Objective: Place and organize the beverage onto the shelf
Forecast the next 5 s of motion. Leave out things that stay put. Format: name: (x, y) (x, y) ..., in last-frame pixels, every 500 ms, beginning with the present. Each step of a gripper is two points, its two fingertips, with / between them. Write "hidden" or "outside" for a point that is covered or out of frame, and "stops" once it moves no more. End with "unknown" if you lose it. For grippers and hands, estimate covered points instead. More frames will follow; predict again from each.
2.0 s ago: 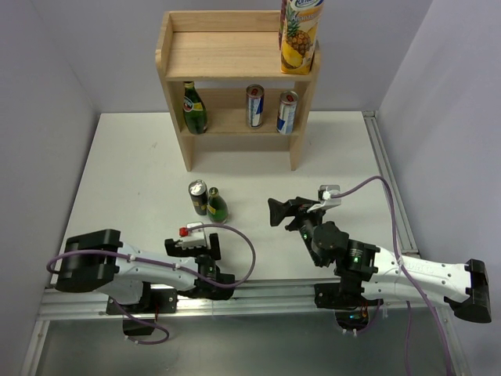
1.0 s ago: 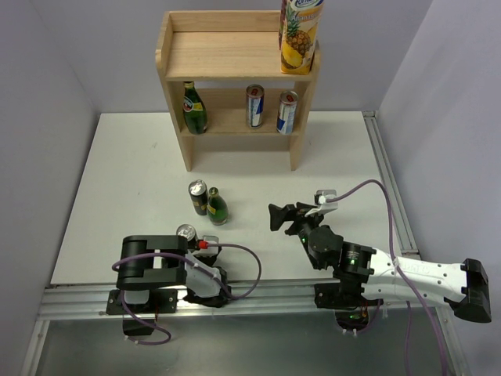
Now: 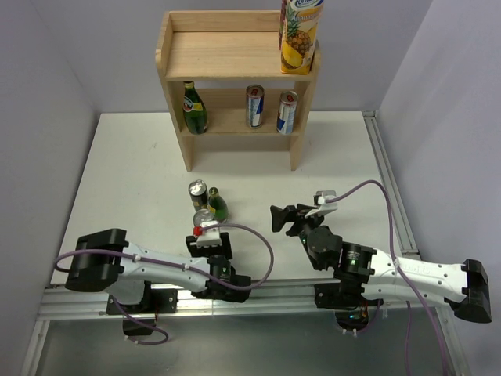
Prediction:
black can with yellow band: (205, 230) hidden hidden hidden hidden (186, 33) stops
robot's left gripper: (201, 235)/(220, 233) (206, 176)/(229, 171) (171, 51)/(197, 46) (173, 45)/(195, 44) (173, 45)/(195, 43) (176, 55)/(206, 54) (168, 65)/(201, 63) (152, 82)/(188, 79) (163, 163)/(193, 160) (180, 203)/(208, 198) (183, 207)/(210, 200)
robot's right gripper: (272, 206)/(297, 204) (278, 204)/(302, 204) (281, 203)/(304, 203) (283, 210)/(305, 210) (281, 211)/(304, 211) (281, 210)/(304, 211) (281, 211)/(304, 211) (281, 213)/(304, 213) stops

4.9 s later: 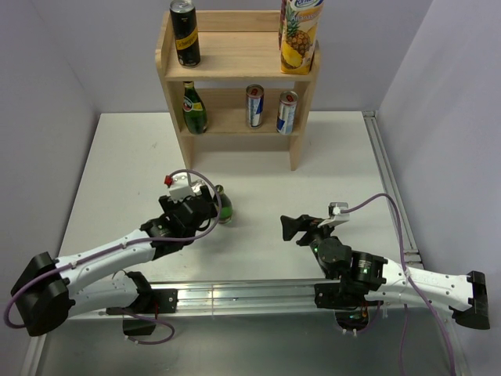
green glass bottle: (222, 205) (226, 203) (229, 202) (231, 200) stops
robot's left gripper: (183, 206)/(210, 200) (186, 210)/(212, 204) (190, 206)/(215, 202) (191, 201)/(215, 197) (197, 196)/(215, 193) (200, 199)/(216, 197) (197, 186)/(214, 184) (202, 105)/(224, 102) (204, 58)/(227, 57) (203, 45)/(226, 43) (200, 44)/(221, 42)

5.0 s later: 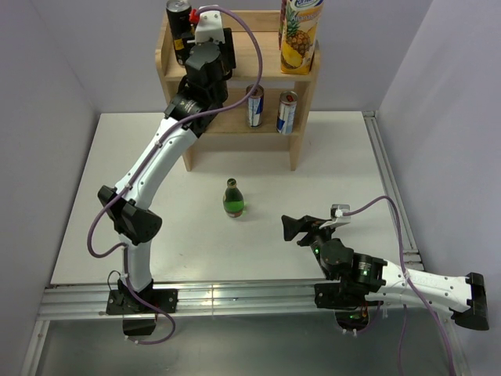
robot's left gripper: (200, 44)/(221, 42) (200, 46)/(223, 43) (200, 50)/(229, 46) (200, 53)/(232, 49) (199, 54)/(232, 50) (199, 70)/(232, 66) (198, 142)/(232, 142) (204, 204)/(233, 206) (221, 209)/(248, 211) (222, 211)/(247, 210) (223, 202)/(245, 200)

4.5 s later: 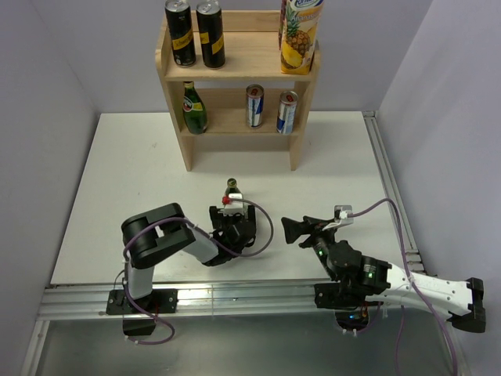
green glass bottle: (233, 199) (232, 194) (230, 188) (228, 177) (226, 136) (222, 104) (225, 105) (228, 106) (224, 108) stops
robot's left gripper: (222, 210)/(247, 209) (224, 201)/(245, 200) (222, 201)/(241, 200) (218, 188)/(238, 188) (212, 143)/(233, 141) (212, 119)/(234, 118) (216, 119)/(238, 118) (220, 116)/(241, 114) (215, 122)/(235, 119) (215, 121)/(235, 118) (214, 119)/(234, 115)

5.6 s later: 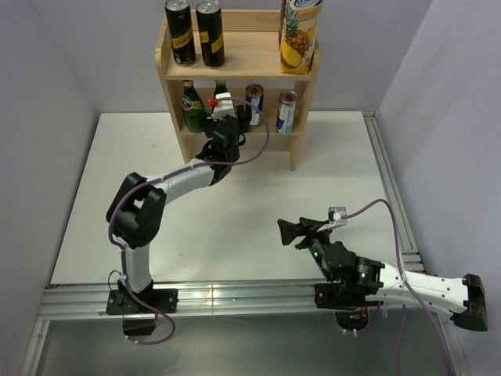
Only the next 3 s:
robot's left gripper: (212, 118)/(236, 114) (211, 121)/(236, 117) (212, 125)/(238, 121) (211, 136)/(237, 131) (198, 173)/(225, 170) (181, 208)/(211, 204) (159, 200)/(188, 194)
robot's right gripper: (279, 220)/(299, 218) (279, 219)/(299, 218) (279, 219)/(299, 218) (280, 219)/(299, 218) (280, 220)/(300, 219) (297, 195)/(315, 191) (320, 186)/(337, 178)

